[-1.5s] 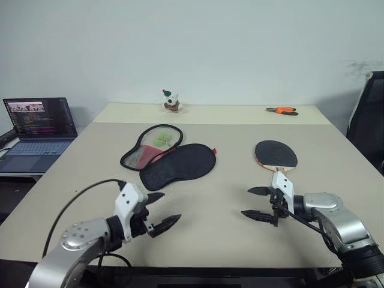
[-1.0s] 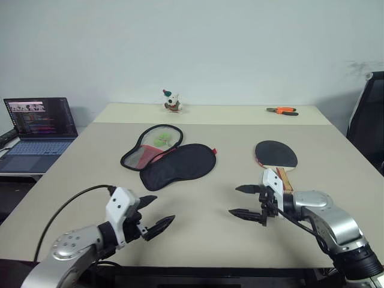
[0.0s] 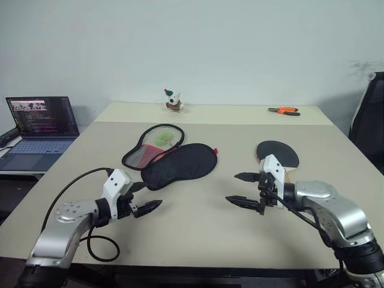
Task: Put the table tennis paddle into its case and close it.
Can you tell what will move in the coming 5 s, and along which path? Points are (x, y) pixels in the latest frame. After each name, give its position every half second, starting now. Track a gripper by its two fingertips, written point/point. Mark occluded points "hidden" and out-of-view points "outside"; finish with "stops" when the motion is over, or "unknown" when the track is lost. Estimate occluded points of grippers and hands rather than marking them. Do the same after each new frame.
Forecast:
black and red paddle case: (169, 157) (169, 157) (169, 156) (176, 157) (188, 160) (200, 162) (201, 163) (200, 161) (207, 166) (210, 160) (211, 161)
green zipper charm: (163, 140) (163, 139) (163, 138) (167, 138) (174, 141) (182, 143) (182, 144) (181, 144) (185, 146) stops
left gripper: (147, 184)/(163, 200) (153, 185)/(164, 196) (159, 186)/(164, 191) (170, 185)/(174, 188) (166, 182)/(172, 190) (162, 178)/(170, 192) (143, 175)/(151, 188) (149, 175)/(157, 188) (161, 177)/(169, 193) (167, 178)/(174, 196) (168, 178)/(175, 194)
right gripper: (234, 176)/(225, 197) (237, 170)/(228, 193) (241, 165)/(231, 188) (244, 162)/(233, 184) (243, 167)/(230, 185) (243, 172)/(227, 185) (226, 170)/(209, 190) (210, 169)/(196, 188) (235, 188)/(233, 190) (247, 173)/(245, 176) (268, 142)/(253, 169)

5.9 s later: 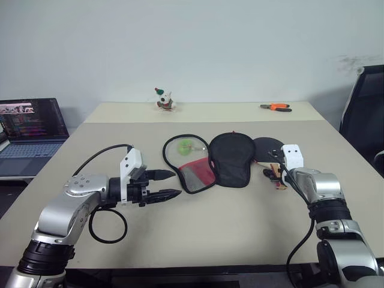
black and red paddle case: (211, 161) (211, 161) (207, 161) (206, 161) (206, 161) (206, 161) (206, 161) (206, 161) (216, 160) (235, 154) (234, 157)
table tennis paddle: (271, 157) (281, 152) (255, 143) (236, 148) (230, 153) (229, 154) (230, 154) (230, 154) (238, 155) (236, 154) (235, 154)
left gripper: (176, 174)/(182, 191) (175, 174)/(181, 192) (169, 174)/(176, 191) (166, 175)/(173, 192) (166, 175)/(173, 192) (163, 173)/(171, 188) (162, 171)/(166, 178) (167, 175)/(167, 176) (191, 166)/(191, 168) (230, 138)/(230, 140) (193, 151)/(193, 153)
right gripper: (273, 153)/(263, 171) (283, 157)/(277, 165) (260, 155)/(256, 158) (242, 160)/(237, 163) (237, 162)/(230, 168) (234, 148)/(218, 159) (236, 143)/(222, 161) (239, 148)/(230, 168) (241, 146)/(232, 166) (254, 143)/(243, 161) (256, 149)/(240, 158)

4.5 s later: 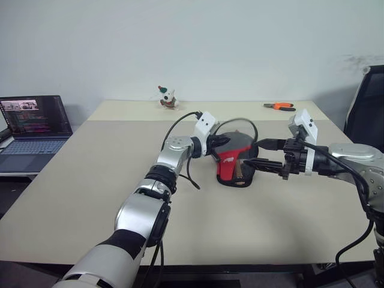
black and red paddle case: (235, 154) (234, 157) (233, 157) (226, 157) (223, 158) (216, 168) (213, 201) (215, 209) stops
table tennis paddle: (236, 154) (235, 154) (234, 154) (227, 154) (224, 155) (217, 165) (214, 196) (215, 203) stops
green zipper charm: hidden (187, 145) (187, 145) (181, 147) (179, 148) (179, 148) (185, 164) (185, 169) stops
left gripper: (230, 138)/(230, 140) (193, 151)/(193, 153) (178, 145)/(179, 147) (174, 147)/(174, 149) (174, 173)/(174, 175) (173, 207)/(173, 209) (170, 218)/(170, 220) (170, 215)/(170, 217) (167, 205)/(168, 208) (162, 189)/(166, 195) (165, 174)/(175, 183)
right gripper: (254, 143)/(243, 161) (256, 149)/(240, 158) (253, 152)/(238, 164) (241, 158)/(231, 165) (230, 165)/(227, 168) (221, 175)/(220, 178) (223, 211)/(221, 214) (225, 220)/(223, 223) (222, 210)/(218, 218) (218, 190)/(210, 207) (211, 185)/(201, 205)

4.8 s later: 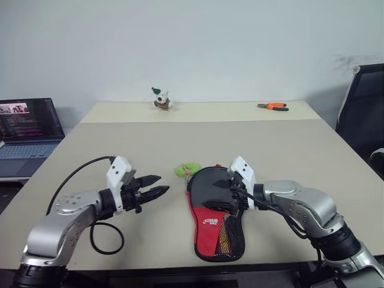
green zipper charm: (187, 170) (187, 170) (188, 170) (190, 169) (193, 162) (207, 155) (229, 155) (252, 163) (254, 169) (250, 171) (251, 171)
left gripper: (161, 177)/(170, 187) (170, 169)/(183, 176) (178, 167)/(190, 172) (185, 170)/(188, 173) (190, 163)/(191, 165) (203, 156)/(204, 157) (225, 153)/(226, 155) (249, 160)/(250, 162) (242, 160)/(246, 165) (219, 162)/(224, 171) (205, 176)/(209, 187)
right gripper: (212, 184)/(202, 204) (210, 187)/(199, 207) (210, 187)/(199, 207) (212, 187)/(199, 206) (215, 190)/(203, 209) (217, 193)/(204, 212) (220, 198)/(207, 217) (222, 200)/(210, 220) (220, 199)/(207, 220) (222, 192)/(210, 213) (239, 177)/(230, 195)

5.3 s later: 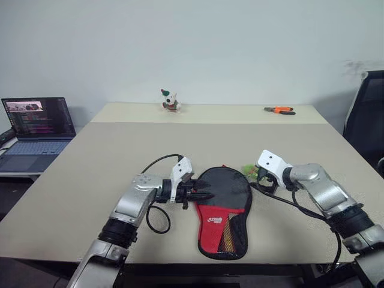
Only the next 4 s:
green zipper charm: (254, 172) (254, 172) (254, 172) (258, 181) (269, 204) (272, 238) (273, 281) (236, 272) (244, 279)
left gripper: (211, 184)/(215, 196) (216, 186)/(220, 197) (219, 191)/(223, 202) (222, 194)/(225, 204) (225, 194)/(227, 205) (227, 194)/(229, 204) (229, 194)/(231, 205) (229, 193)/(232, 204) (181, 188)/(185, 199)
right gripper: (254, 170)/(248, 184) (257, 172)/(253, 181) (259, 175)/(256, 179) (264, 183)/(263, 186) (275, 208)/(274, 211) (277, 244)/(275, 251) (284, 284)/(282, 287) (253, 242)/(259, 265) (258, 182)/(255, 194)

